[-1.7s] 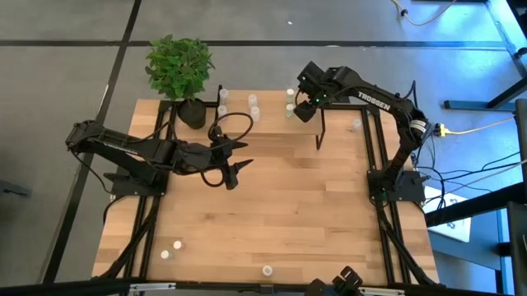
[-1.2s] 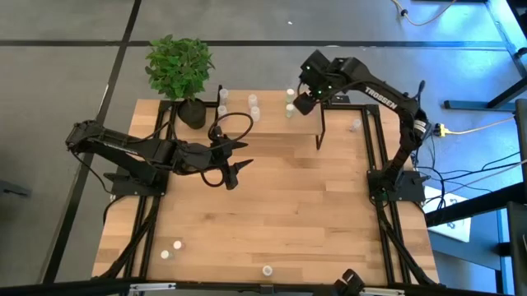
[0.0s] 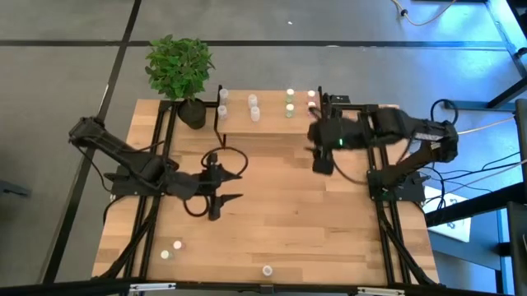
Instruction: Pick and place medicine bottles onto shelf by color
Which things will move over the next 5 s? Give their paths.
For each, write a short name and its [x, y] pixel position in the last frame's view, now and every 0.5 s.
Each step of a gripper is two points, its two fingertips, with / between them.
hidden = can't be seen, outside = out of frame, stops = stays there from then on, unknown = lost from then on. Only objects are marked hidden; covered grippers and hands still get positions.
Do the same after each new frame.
robot's left gripper: [242, 178]/[243, 194] [222, 203]/[222, 216] [211, 205]/[213, 217] [205, 217]/[207, 229] [196, 235]/[200, 247] [189, 232]/[194, 245] [177, 247]/[184, 259] [170, 249]/[178, 260] [176, 245]/[184, 257] [174, 238]/[182, 248] [174, 239]/[182, 250]
robot's right gripper: [305, 149]/[308, 135] [310, 191]/[309, 176] [317, 201]/[315, 186] [317, 201]/[315, 186] [315, 202]/[313, 187] [314, 203]/[311, 187] [311, 204]/[308, 188] [310, 204]/[308, 188] [309, 206]/[306, 190] stops

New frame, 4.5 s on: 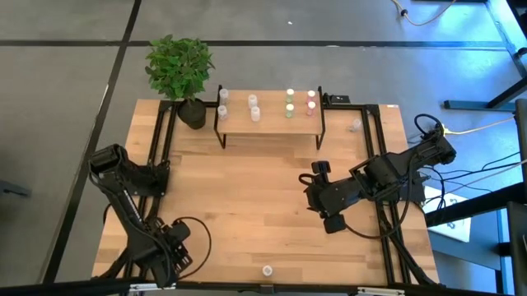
robot's left gripper: [174, 238]/[182, 248] [174, 239]/[182, 250] [177, 238]/[185, 248] [176, 237]/[184, 248] [176, 237]/[185, 247] [174, 239]/[182, 248] [176, 241]/[181, 247] [180, 241]/[183, 244] [214, 220]/[216, 225] [249, 187]/[250, 192] [259, 177]/[260, 182]
robot's right gripper: [308, 208]/[305, 193] [308, 208]/[305, 193] [308, 208]/[305, 193] [309, 208]/[305, 193] [309, 208]/[305, 193] [309, 208]/[305, 193] [309, 208]/[306, 192] [309, 208]/[306, 192] [310, 207]/[306, 192] [310, 207]/[306, 192] [306, 196]/[305, 181]

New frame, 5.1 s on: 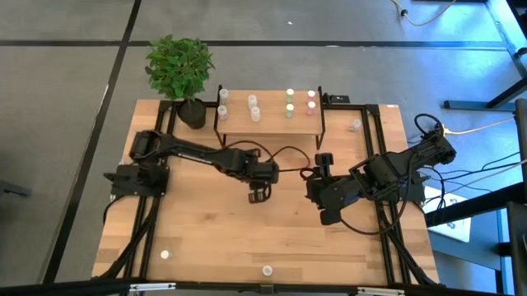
robot's left gripper: [262, 176]/[263, 181] [265, 181]/[265, 186] [265, 184]/[265, 189] [265, 184]/[265, 189] [265, 184]/[264, 189] [264, 185]/[264, 190] [264, 184]/[264, 193] [264, 177]/[264, 194] [257, 173]/[258, 192] [239, 178]/[244, 198] [223, 184]/[230, 205]
robot's right gripper: [307, 196]/[305, 181] [308, 196]/[306, 180] [308, 196]/[307, 180] [305, 183]/[306, 167] [300, 185]/[302, 169] [299, 185]/[301, 170] stops

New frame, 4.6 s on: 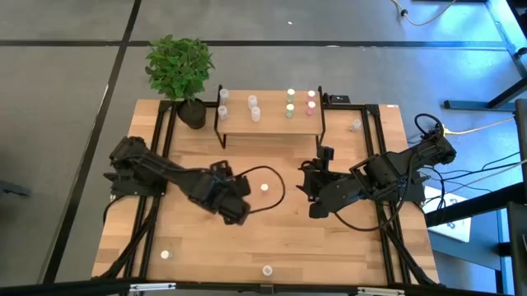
robot's left gripper: [234, 178]/[240, 199] [221, 185]/[229, 206] [215, 188]/[223, 210] [212, 192]/[221, 214] [213, 190]/[222, 212] stops
robot's right gripper: [297, 186]/[299, 170] [296, 186]/[297, 171] [286, 200]/[282, 186] [272, 196]/[267, 185] [268, 193]/[263, 182] [266, 194]/[261, 183] [267, 192]/[261, 181] [268, 194]/[263, 184] [267, 194]/[263, 188] [268, 194]/[265, 189] [274, 185]/[272, 179]

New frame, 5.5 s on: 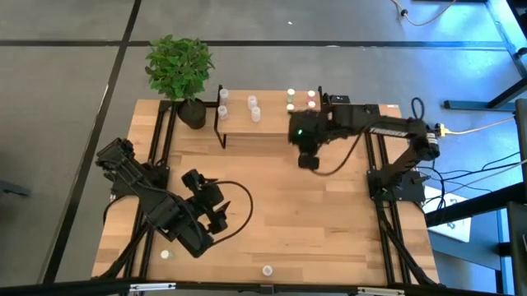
robot's left gripper: [218, 181]/[229, 201] [219, 175]/[232, 195] [219, 175]/[232, 195] [220, 175]/[232, 195] stops
robot's right gripper: [299, 147]/[300, 141] [310, 126]/[312, 121] [312, 130]/[314, 125] [309, 125]/[312, 120] [310, 126]/[313, 121] [311, 127]/[314, 122] [310, 128]/[313, 123] [310, 128]/[313, 123] [309, 130]/[313, 122] [309, 128]/[315, 119] [310, 127]/[316, 117]

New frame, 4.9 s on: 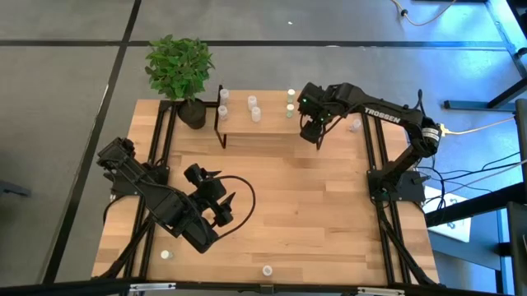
robot's left gripper: [221, 172]/[235, 192] [221, 172]/[235, 192] [221, 170]/[235, 188] [221, 163]/[235, 181] [214, 185]/[226, 205] [203, 203]/[213, 224] [183, 224]/[192, 245] [160, 236]/[174, 253] [160, 248]/[173, 264] stops
robot's right gripper: [310, 128]/[315, 118] [312, 123]/[318, 113] [293, 138]/[294, 125] [301, 164]/[299, 152] [319, 181]/[318, 168] [313, 194]/[310, 180] [299, 212]/[294, 198] [289, 225]/[282, 212] stops

